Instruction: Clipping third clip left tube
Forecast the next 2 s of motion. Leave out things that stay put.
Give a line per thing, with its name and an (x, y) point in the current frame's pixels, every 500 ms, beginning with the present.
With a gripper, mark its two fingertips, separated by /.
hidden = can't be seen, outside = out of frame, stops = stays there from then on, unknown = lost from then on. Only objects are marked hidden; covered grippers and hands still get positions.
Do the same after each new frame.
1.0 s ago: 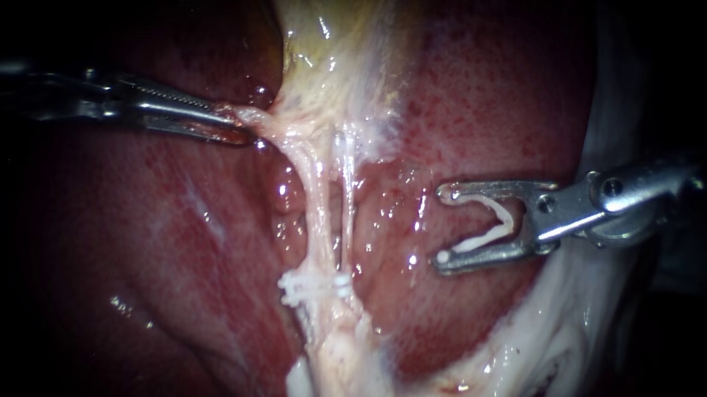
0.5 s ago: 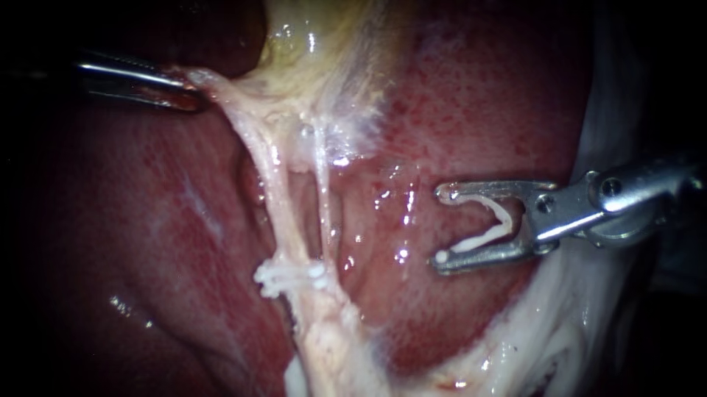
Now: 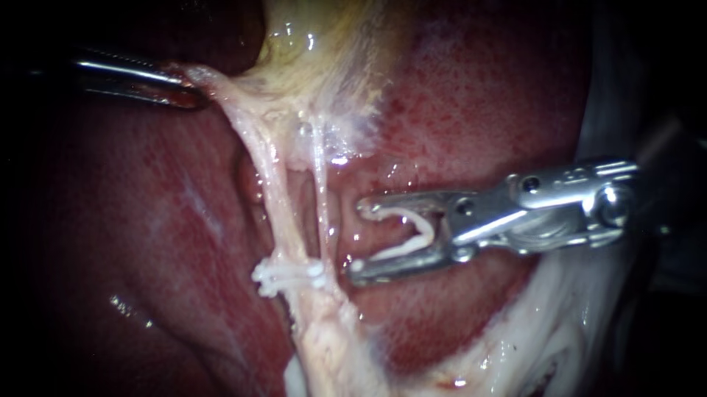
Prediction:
white surgical clip: (394, 235) (327, 234) (318, 233) (284, 239) (267, 226)
right gripper: (359, 207)/(347, 275) (300, 212)/(283, 266) (289, 212)/(275, 262) (245, 223)/(236, 271) (227, 214)/(218, 253)

